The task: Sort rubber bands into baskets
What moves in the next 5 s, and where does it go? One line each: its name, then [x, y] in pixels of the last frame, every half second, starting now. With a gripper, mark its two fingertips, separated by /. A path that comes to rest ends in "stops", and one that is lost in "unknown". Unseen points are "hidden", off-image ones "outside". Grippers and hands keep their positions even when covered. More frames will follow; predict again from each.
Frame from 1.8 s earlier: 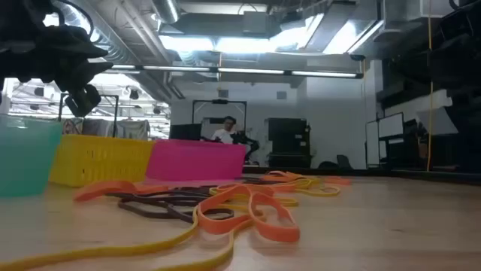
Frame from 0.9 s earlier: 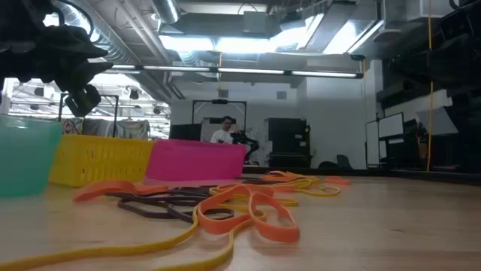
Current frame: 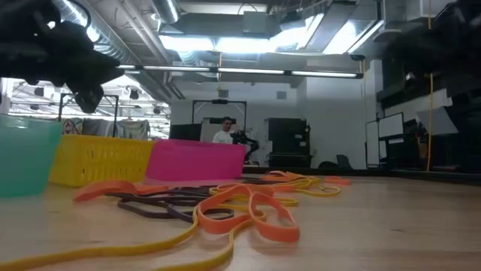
orange rubber band: [337, 181] [337, 181] [337, 181] [337, 181] [337, 181] [338, 179] [331, 169] [283, 128] [241, 103] [231, 131] hidden
robot's left gripper: [123, 71]/[119, 64] [130, 68]/[128, 62] [141, 58]/[139, 52] [141, 65]/[139, 59] [141, 67]/[139, 61] [141, 67]/[139, 61] [142, 57]/[139, 50] [148, 22]/[144, 14] outside [210, 2]/outside [210, 35]/[208, 25]
robot's right gripper: [386, 44]/[380, 52] [370, 52]/[367, 63] [333, 97]/[340, 101] [317, 158]/[321, 160] [330, 178]/[332, 177] [335, 180]/[336, 180] [314, 161]/[314, 161] [260, 89]/[260, 89] [235, 92]/[235, 92] [229, 118]/[229, 118] [227, 115]/[231, 118]

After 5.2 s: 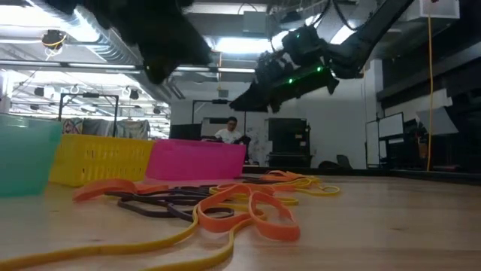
dark purple rubber band: [194, 192] [194, 192] [194, 192] [194, 192] [194, 192] [194, 192] [196, 167] [199, 126] [201, 84] [170, 53] [145, 61]
dark purple rubber band: [174, 197] [174, 197] [174, 197] [174, 197] [174, 197] [174, 197] [179, 189] [186, 175] [194, 160] [168, 152] [158, 179]
robot's left gripper: [211, 65]/[210, 56] [225, 108]/[226, 98] [215, 158]/[215, 153] [212, 171]/[210, 171] [206, 191]/[203, 195] [201, 196]/[201, 196] [219, 172]/[219, 172] [229, 112]/[229, 112] [203, 34]/[203, 34] outside outside
robot's right gripper: [230, 102]/[234, 106] [253, 63]/[255, 68] [283, 56]/[283, 63] [287, 61]/[287, 68] [287, 47]/[284, 56] [293, 29]/[286, 40] [297, 31]/[290, 42] [301, 37]/[293, 48] [302, 39]/[295, 50] [304, 42]/[297, 52] [278, 71]/[273, 81]

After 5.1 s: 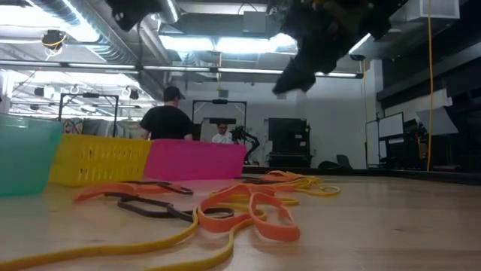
dark purple rubber band: [141, 64] [96, 91] hidden hidden hidden hidden hidden hidden hidden hidden hidden
yellow rubber band: [307, 187] [307, 187] [307, 187] [307, 188] [308, 188] [293, 169] [242, 122] [200, 94] [204, 93] [201, 93] [140, 49]
orange rubber band: [272, 187] [272, 187] [272, 187] [272, 187] [272, 187] [263, 183] [246, 181] [240, 187] stops
robot's left gripper: [157, 10]/[157, 10] [107, 67]/[107, 67] [98, 89]/[95, 83] [119, 80]/[117, 71] [128, 72]/[127, 63] [156, 44]/[154, 33] outside [184, 21]/[176, 10] [207, 36]/[201, 29] [205, 32]/[205, 31] outside
robot's right gripper: [275, 84]/[271, 93] [282, 115]/[275, 125] [310, 128]/[295, 135] [341, 195]/[322, 190] [342, 209]/[339, 209] [303, 156]/[302, 156] [229, 61]/[229, 61] [208, 25]/[208, 25] [203, 19]/[203, 19] [203, 18]/[202, 19] [208, 8]/[205, 27]

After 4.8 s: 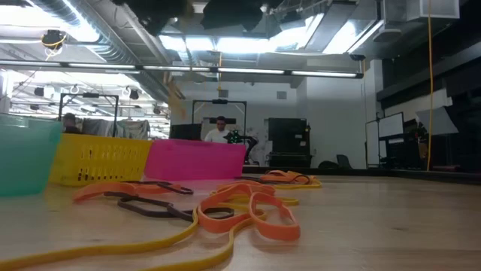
yellow rubber band: [177, 75] [84, 11] hidden hidden hidden hidden hidden hidden hidden hidden hidden
orange rubber band: [240, 187] [240, 187] [240, 187] [240, 187] [240, 187] [240, 187] [240, 187] [240, 187] [240, 187] [242, 185] [211, 140]
robot's left gripper: [190, 9]/[190, 8] outside outside outside outside outside outside [5, 48]/outside [5, 48]/outside [5, 48]/outside [23, 42]/[6, 15]
robot's right gripper: [205, 13]/[202, 25] [224, 31]/[217, 49] [246, 90]/[238, 97] [239, 140]/[235, 140] [225, 167]/[231, 171] [230, 180]/[235, 182] [233, 181]/[233, 181] [233, 181]/[234, 181] [230, 179]/[235, 181] [234, 189]/[236, 190] [196, 136]/[197, 136]

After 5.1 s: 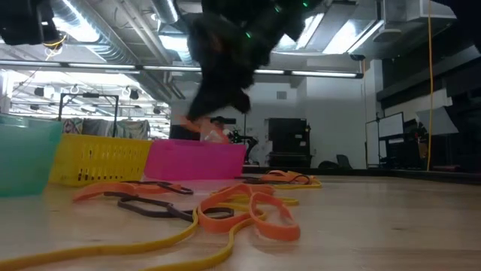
dark purple rubber band: [156, 187] [156, 187] [156, 187] [156, 187] [156, 187] [156, 187] [155, 186] [154, 185] [124, 136] [94, 87] [104, 116]
orange rubber band: [203, 129] [189, 96] hidden hidden hidden hidden hidden hidden hidden hidden hidden
robot's left gripper: [33, 40]/[18, 13] [46, 19]/outside [48, 13]/outside [48, 14]/outside [48, 15]/outside [48, 15]/outside [48, 15]/outside [45, 11]/outside [45, 3]/outside stops
robot's right gripper: [187, 115]/[187, 116] [184, 85]/[184, 85] [181, 102]/[188, 106] [166, 92]/[176, 104] [145, 115]/[157, 122] [151, 181]/[163, 180] [157, 185]/[163, 184] [160, 178]/[161, 178] [146, 57]/[146, 57] [102, 54]/[103, 54] [103, 83]/[104, 84]

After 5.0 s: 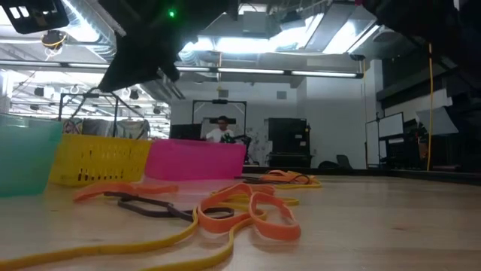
orange rubber band: [150, 188] [150, 188] [150, 188] [148, 189] [163, 188] [202, 136] [201, 123] hidden hidden hidden hidden
robot's left gripper: [45, 5]/outside [45, 5]/outside [46, 5]/outside [46, 5]/outside [47, 5]/outside [48, 5]/outside [65, 9]/outside outside [119, 64]/[96, 45] [102, 142]/[73, 140] [110, 176]/[83, 182]
robot's right gripper: [103, 83]/[104, 84] [96, 80]/[111, 93] [158, 119]/[164, 129] [162, 193]/[167, 189] [173, 196]/[173, 195] [217, 133]/[217, 133] [209, 121]/[209, 121] [205, 120]/[209, 120] [229, 97]/[233, 100] [238, 30]/[240, 39] outside/[241, 10]

